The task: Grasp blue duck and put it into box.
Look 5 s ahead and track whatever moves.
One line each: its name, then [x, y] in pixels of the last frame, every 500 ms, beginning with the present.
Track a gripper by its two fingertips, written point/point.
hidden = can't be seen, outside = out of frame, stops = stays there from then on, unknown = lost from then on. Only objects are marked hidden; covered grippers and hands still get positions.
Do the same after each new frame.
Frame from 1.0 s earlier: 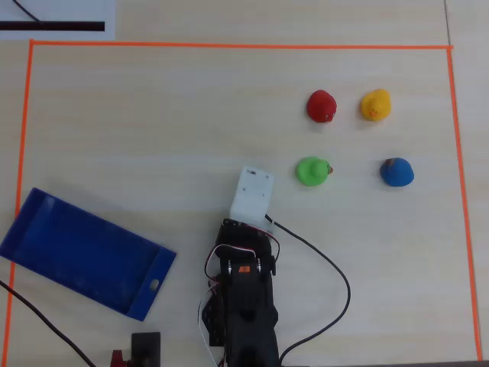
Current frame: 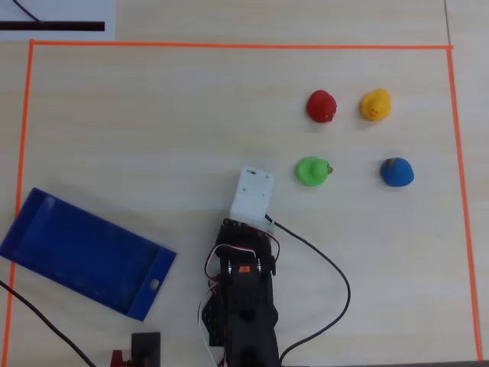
blue duck: [397, 172] [397, 172] [397, 172] [397, 172] [397, 172] [397, 172] [397, 172] [397, 172] [399, 171] [385, 159] [294, 110]
gripper: [240, 227]/[240, 227] [240, 227]/[240, 227] [240, 227]/[239, 227] [287, 194]/[269, 181] [486, 186]/[473, 135] [450, 207]/[438, 165] [411, 194]/[397, 155] [417, 190]/[403, 151] [405, 191]/[393, 157] [409, 178]/[408, 171] [303, 113]/[300, 107]

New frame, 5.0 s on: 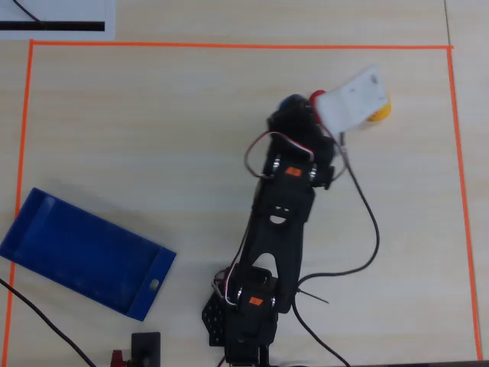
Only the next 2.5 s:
blue duck: [294, 110] [116, 252] [113, 285] [115, 270] [115, 260] [112, 268]
gripper: [303, 113]/[300, 107] [116, 229]/[109, 228] [140, 254]/[104, 259] [190, 179]/[187, 178] [241, 185]/[241, 185] [246, 228]/[243, 227]

